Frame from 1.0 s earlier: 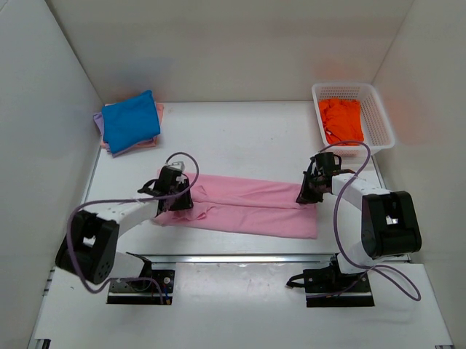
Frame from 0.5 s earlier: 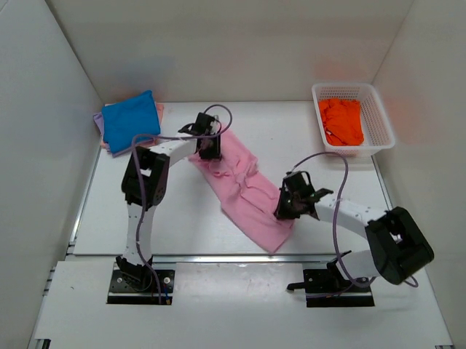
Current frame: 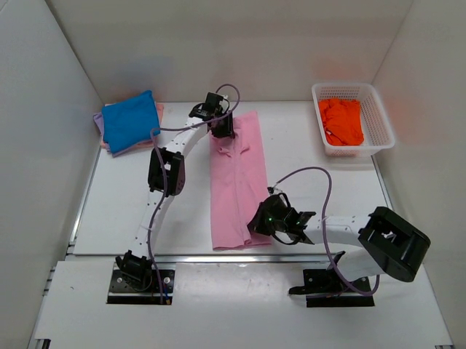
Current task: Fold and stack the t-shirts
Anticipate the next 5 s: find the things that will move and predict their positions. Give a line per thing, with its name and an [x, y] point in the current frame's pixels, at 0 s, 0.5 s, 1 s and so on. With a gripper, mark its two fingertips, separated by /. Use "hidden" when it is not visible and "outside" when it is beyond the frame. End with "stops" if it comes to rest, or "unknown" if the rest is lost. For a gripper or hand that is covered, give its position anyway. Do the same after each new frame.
pink t-shirt: [237, 181] [237, 181] [237, 181] [237, 181] [235, 183] [233, 188] [230, 164] [230, 162] [230, 161] [232, 163] [234, 167]
robot's left gripper: [227, 135]/[234, 135] [221, 124]/[230, 124] [203, 219]/[214, 220] [200, 236]/[210, 236] [209, 242]/[209, 242] [206, 246]/[207, 246] [205, 178]/[207, 177] [191, 169]/[204, 163] [196, 198]/[208, 193] [198, 200]/[210, 193] [212, 201]/[212, 201]
robot's right gripper: [247, 228]/[247, 228] [246, 201]/[246, 201] [267, 234]/[273, 235] [258, 245]/[266, 246] [261, 249]/[261, 249] [263, 253]/[263, 253] [253, 186]/[253, 186] [259, 164]/[265, 166] [257, 210]/[263, 211] [250, 203]/[255, 206] [254, 202]/[254, 202]

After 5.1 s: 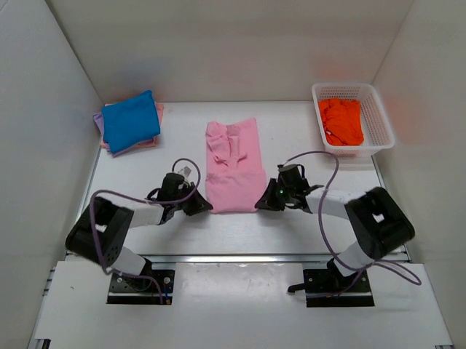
pink t-shirt: [234, 168] [238, 196] [236, 172] [233, 160] [233, 160] [233, 159] [224, 156] [205, 145] [183, 127] [144, 109] [133, 117]
robot's left gripper: [212, 207]/[212, 207] [207, 241]/[207, 241] [208, 158]/[208, 158] [199, 147]/[212, 137] [200, 149]/[217, 143] [208, 154]/[227, 154] [217, 156]/[219, 156] [185, 130]/[188, 130] [170, 107]/[173, 108] [125, 92]/[128, 92] [108, 104]/[131, 102]
robot's right gripper: [256, 206]/[256, 206] [264, 247]/[264, 247] [262, 168]/[262, 168] [266, 136]/[272, 140] [265, 149]/[271, 152] [271, 145]/[276, 148] [281, 147]/[285, 150] [282, 141]/[285, 143] [278, 142]/[281, 144] [270, 156]/[273, 158] [262, 163]/[265, 165]

